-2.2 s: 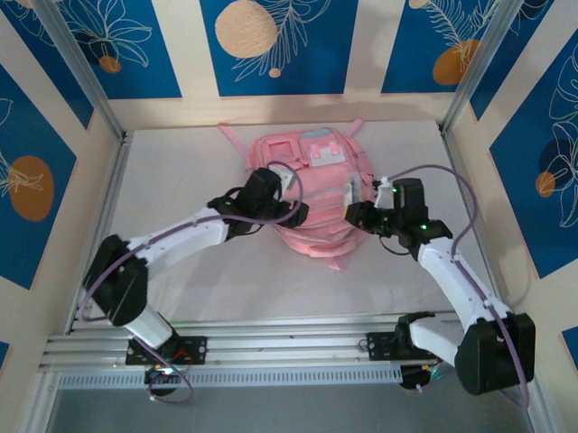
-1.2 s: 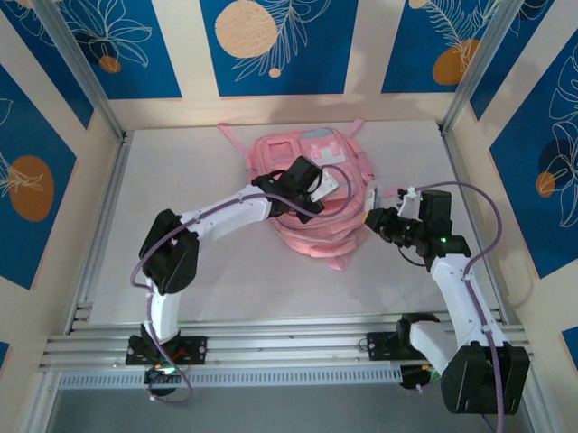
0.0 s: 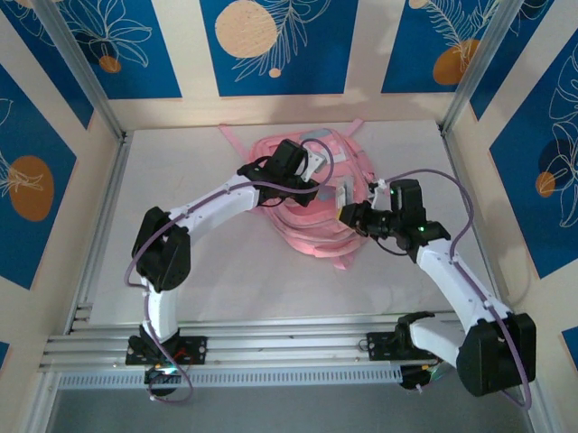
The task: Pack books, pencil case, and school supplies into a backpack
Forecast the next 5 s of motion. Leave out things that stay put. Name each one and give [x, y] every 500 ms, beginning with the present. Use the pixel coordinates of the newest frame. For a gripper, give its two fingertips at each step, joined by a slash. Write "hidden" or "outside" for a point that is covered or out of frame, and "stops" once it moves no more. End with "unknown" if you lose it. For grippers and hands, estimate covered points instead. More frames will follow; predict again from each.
small white stationery pack: [343, 198] [338, 209] [322, 199] [317, 203] [319, 207] hidden hidden hidden hidden hidden hidden
robot's left gripper: [316, 188]/[316, 188] [318, 182]/[318, 182] [321, 180]/[321, 180] [321, 179]/[321, 179] [322, 181]/[323, 181] [320, 186]/[323, 186] [275, 165]/[293, 167] [283, 192]/[295, 194] [292, 200]/[292, 200] [297, 212]/[297, 212] [301, 204]/[302, 204]
robot's right gripper: [344, 210]/[348, 212] [340, 222]/[343, 224] [317, 196]/[319, 199] [313, 198]/[322, 208] [324, 212]/[324, 212] [316, 204]/[316, 204] [346, 216]/[355, 223] [355, 223]/[366, 233] [358, 222]/[366, 229] [363, 203]/[377, 213] [329, 216]/[351, 226]

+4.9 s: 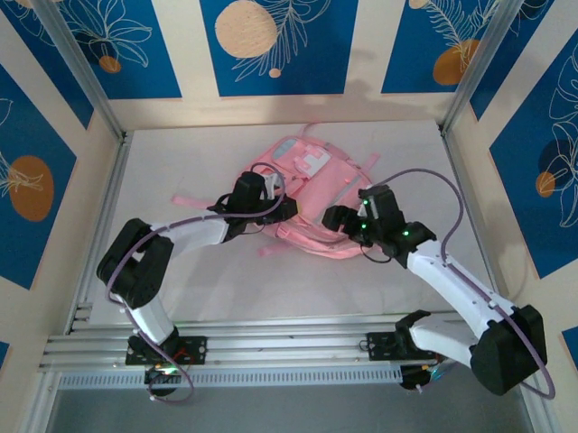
robot's left gripper: [301, 206]/[301, 206] [299, 201]/[299, 201] [302, 201]/[302, 201] [303, 202]/[303, 202] [299, 203]/[299, 203] [299, 204]/[300, 204] [305, 200]/[305, 200] [304, 199]/[304, 199] [306, 197]/[306, 197] stops
robot's right gripper: [336, 210]/[358, 222] [310, 217]/[333, 226] [313, 213]/[338, 223] [314, 209]/[341, 215] [308, 206]/[336, 204] [312, 212]/[340, 208] [319, 213]/[347, 209] [310, 214]/[340, 212] [333, 216]/[363, 218] [313, 220]/[345, 221] [314, 211]/[347, 216]

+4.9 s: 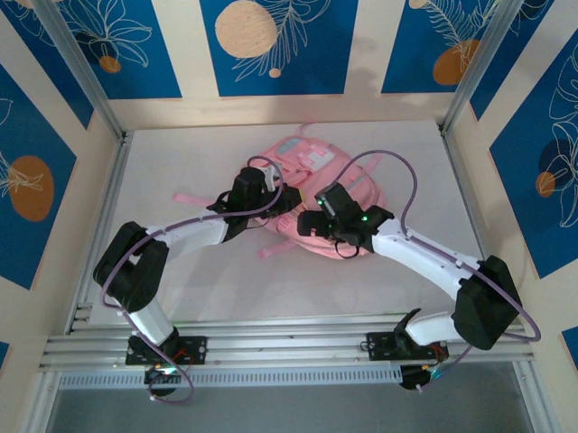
robot's left gripper: [305, 194]/[305, 194] [305, 193]/[305, 193] [308, 195]/[308, 195] [311, 185]/[311, 185] [312, 184]/[312, 184] [310, 188]/[310, 188] [310, 190]/[310, 190] [311, 191]/[311, 191] [322, 208]/[330, 205] [324, 212]/[328, 211] [323, 212]/[327, 211]
robot's right gripper: [313, 214]/[346, 218] [314, 205]/[346, 214] [329, 206]/[356, 218] [353, 206]/[378, 220] [342, 218]/[360, 228] [339, 218]/[350, 223] [341, 221]/[346, 223] [345, 217]/[345, 217] [343, 216]/[343, 216] [345, 220]/[345, 220] [344, 220]/[344, 220]

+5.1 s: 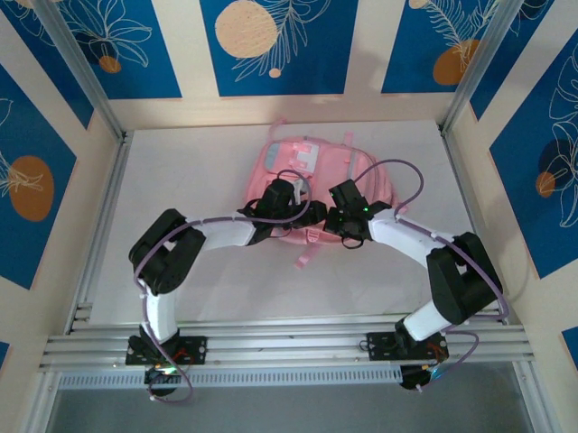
pink backpack: [319, 191] [316, 192] [316, 191] [320, 190] [315, 187] [310, 191] [306, 193] [307, 192] [308, 192] [307, 192] [303, 190]
robot's left gripper: [321, 212]/[329, 209] [310, 215]/[322, 211] [317, 214]/[317, 214] [310, 216]/[310, 216] [288, 220]/[288, 220] [254, 191]/[263, 188] [251, 206]/[264, 199] [276, 212]/[277, 211] [278, 212]/[278, 212] [271, 212]/[271, 212] [269, 213]/[269, 213]
robot's right gripper: [344, 219]/[344, 219] [334, 221]/[335, 221] [340, 225]/[340, 225] [371, 217]/[371, 217] [369, 203]/[369, 202] [306, 219]/[306, 219] [281, 215]/[281, 215] [287, 220]/[288, 219] [318, 222]/[319, 222] [358, 211]/[358, 211] [364, 190]/[364, 190]

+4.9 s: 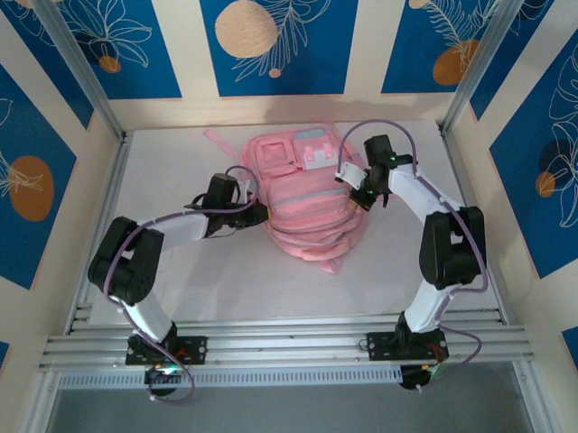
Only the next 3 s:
pink backpack: [306, 192] [291, 181] [288, 183] [285, 187] stops
robot's left gripper: [269, 213]/[269, 213] [268, 211]/[268, 211] [263, 214]/[263, 214] [220, 199]/[248, 197] [173, 205]/[206, 206] [166, 210]/[198, 209] [170, 206]/[202, 207]
robot's right gripper: [366, 194]/[366, 194] [355, 171]/[355, 171] [353, 160]/[364, 152] [370, 191]/[388, 187] [380, 211]/[407, 212] [378, 200]/[408, 204] [377, 200]/[407, 203]

